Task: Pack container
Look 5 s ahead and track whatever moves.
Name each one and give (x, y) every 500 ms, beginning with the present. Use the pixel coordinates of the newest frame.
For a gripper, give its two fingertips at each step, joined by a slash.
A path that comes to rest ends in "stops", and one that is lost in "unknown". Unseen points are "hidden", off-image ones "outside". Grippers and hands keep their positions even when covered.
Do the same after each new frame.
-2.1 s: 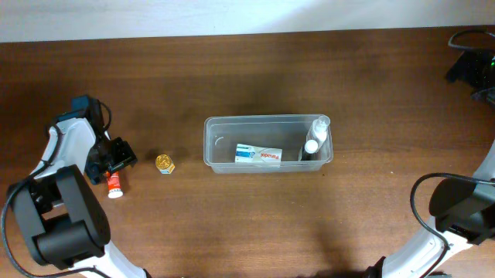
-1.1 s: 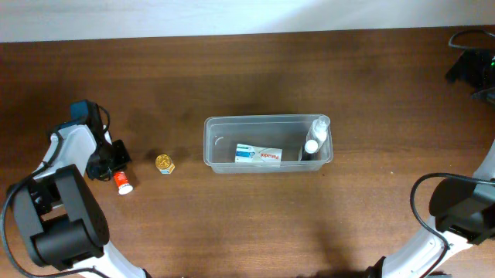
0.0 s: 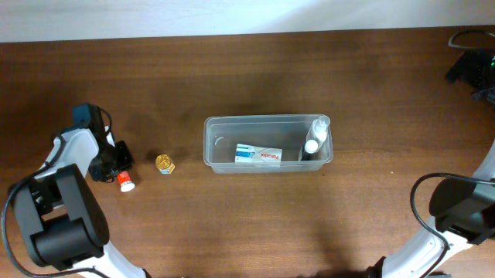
orange tube with white cap: (119, 168) (121, 165) (145, 90) hidden hidden hidden hidden (265, 136) (265, 127) stops
clear plastic container: (268, 144) (268, 144) (268, 144) (268, 144) (268, 144) (268, 144) (268, 142) (266, 137) (265, 132) stops
white Panadol box: (258, 155) (258, 155) (258, 155) (258, 155) (258, 155) (258, 155) (258, 154) (257, 150) (256, 144) stops
robot's left gripper: (118, 173)/(128, 168) (122, 169)/(129, 165) (140, 97)/(148, 97) (248, 96)/(253, 104) (256, 114)/(257, 123) (263, 121)/(263, 130) (265, 124)/(263, 141) (265, 104)/(266, 130) (234, 82)/(257, 117) (130, 113)/(171, 112) (139, 146)/(176, 141)

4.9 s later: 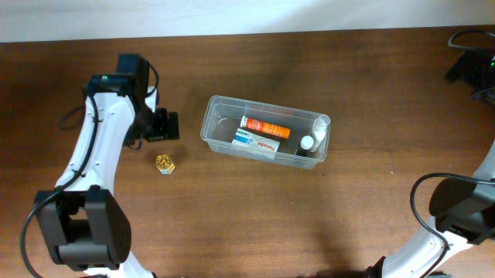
small jar with gold lid: (165, 164) (165, 164) (165, 164) (165, 164) hidden hidden (224, 122) (223, 128) (224, 129) (223, 131) (223, 134)
robot's left gripper: (137, 141)/(174, 137) (145, 156)/(180, 152) (151, 165)/(181, 161) (160, 165)/(174, 163) (157, 138)/(171, 136) (198, 103)/(212, 107) (218, 114)/(231, 120) (219, 125)/(231, 130) (221, 126)/(233, 131) (219, 129)/(231, 134) (218, 129)/(232, 134)

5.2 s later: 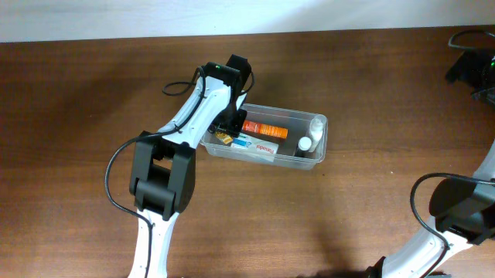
robot's left gripper: (217, 129)/(233, 135) (216, 129)/(233, 135) (213, 100)/(238, 108) (189, 79)/(231, 92) (101, 157)/(158, 154) (133, 187)/(176, 175) (145, 200)/(185, 191) (169, 162)/(207, 165) (162, 173)/(200, 178) (155, 175)/(193, 185) (136, 175)/(177, 181)

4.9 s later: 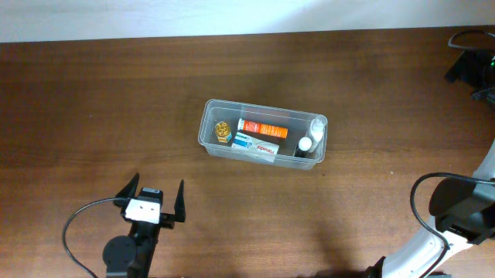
robot's right gripper: (450, 81)/(490, 106) (450, 81)/(490, 106) (450, 81)/(490, 106) (450, 81)/(490, 106) (419, 69)/(462, 89) (301, 80)/(352, 71) (364, 12)/(427, 17) (404, 86)/(456, 97) (372, 144)/(414, 150) (349, 164)/(386, 163) (341, 170)/(379, 167)

